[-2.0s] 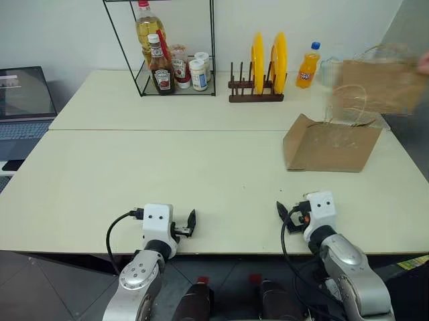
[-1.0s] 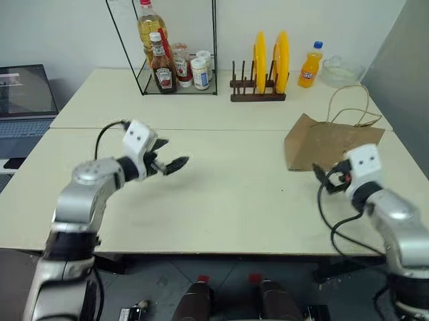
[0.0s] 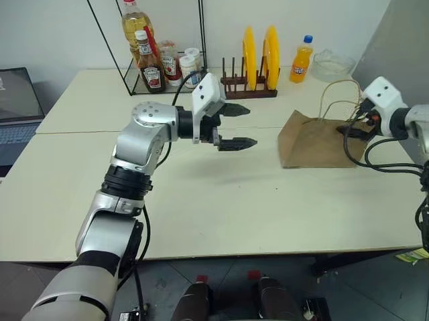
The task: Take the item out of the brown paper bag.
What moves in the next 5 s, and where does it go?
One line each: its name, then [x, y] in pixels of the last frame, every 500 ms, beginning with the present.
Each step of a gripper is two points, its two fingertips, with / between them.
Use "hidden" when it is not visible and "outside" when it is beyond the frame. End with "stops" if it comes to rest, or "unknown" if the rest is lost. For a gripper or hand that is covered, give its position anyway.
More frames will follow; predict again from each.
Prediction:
brown paper bag: [322, 141] [322, 141] [318, 139] [305, 134] [286, 134] [271, 135] [271, 136] [271, 136] [269, 135] [241, 126] [215, 140]
left gripper: [257, 142]/[251, 111] [261, 143]/[254, 112] [256, 144]/[247, 114] [232, 151]/[220, 124] [219, 150]/[203, 124] [214, 150]/[196, 125] [219, 152]/[203, 127] [223, 154]/[208, 127] [222, 152]/[206, 125] [200, 165]/[182, 142] [186, 168]/[162, 147]
right gripper: [336, 128]/[355, 109] [338, 140]/[353, 120] [339, 130]/[340, 127] [321, 120]/[322, 118] [299, 117]/[301, 115] [284, 120]/[286, 116] [282, 133]/[291, 114] [282, 132]/[287, 123] [280, 128]/[282, 125] [253, 114]/[254, 111] [225, 127]/[227, 124]

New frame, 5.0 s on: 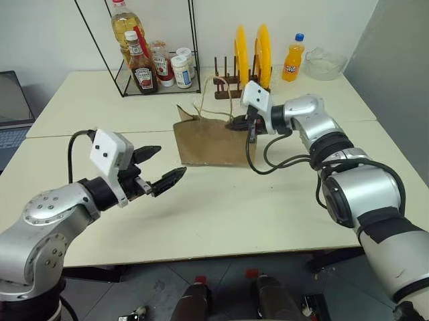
brown paper bag: [215, 140] [219, 141] [222, 142] [226, 142] [220, 151] [214, 171] [214, 183] [219, 183] [217, 181] [219, 169] [219, 167]
left gripper: [186, 168]/[162, 147] [186, 168]/[160, 148] [182, 158]/[158, 137] [180, 102]/[157, 88] [198, 125]/[186, 110] [186, 174]/[191, 148] [171, 208]/[187, 176] [198, 231]/[215, 200] [235, 197]/[237, 183] [242, 164]/[243, 161] [243, 158]/[243, 155]
right gripper: [225, 127]/[227, 124] [226, 132]/[229, 122] [239, 133]/[241, 104] [258, 149]/[278, 128] [271, 158]/[299, 142] [282, 141]/[312, 125] [266, 150]/[290, 128] [265, 163]/[285, 139] [267, 215]/[275, 182] [248, 228]/[246, 197] [228, 223]/[225, 203]

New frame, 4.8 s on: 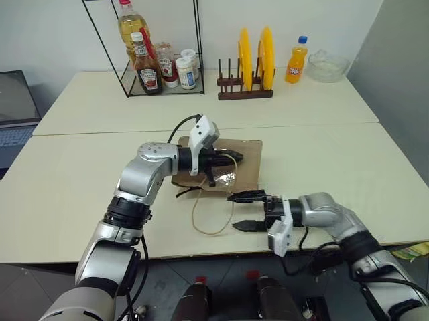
brown paper bag: [219, 167] [219, 167] [221, 167] [221, 165] [221, 164] [222, 163] [226, 164] [229, 165] [232, 167] [232, 165] [231, 160]
cola bottle with red cap: hidden hidden hidden hidden [225, 165] [226, 165] [226, 165] [227, 165] [230, 166] [234, 167] [243, 164]
left gripper: [243, 159]/[243, 156] [243, 156]/[243, 153] [242, 144]/[242, 141] [242, 126]/[242, 123] [241, 108]/[241, 105] [242, 101]/[242, 98] [245, 100]/[245, 98] [248, 100]/[248, 97] [249, 100]/[249, 97] [243, 99]/[243, 97] [238, 97]/[237, 95]
right gripper: [232, 225]/[227, 199] [223, 218]/[222, 209] [225, 216]/[227, 210] [234, 211]/[239, 198] [244, 206]/[251, 185] [232, 189]/[234, 173] [226, 183]/[232, 167] [219, 178]/[230, 160] [223, 178]/[230, 160] [227, 178]/[231, 161] [238, 178]/[245, 156]

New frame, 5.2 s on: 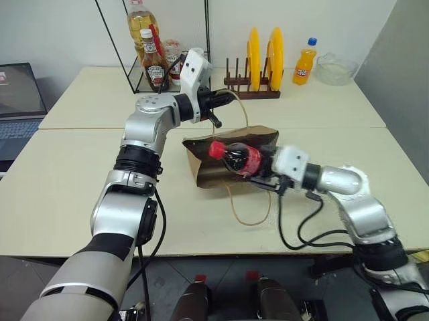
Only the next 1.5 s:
cola bottle with red cap: [247, 161] [341, 109] [327, 156] [324, 162]
right gripper: [245, 177]/[253, 152] [333, 123]/[346, 102] [323, 166]/[331, 149] [320, 170]/[327, 147]

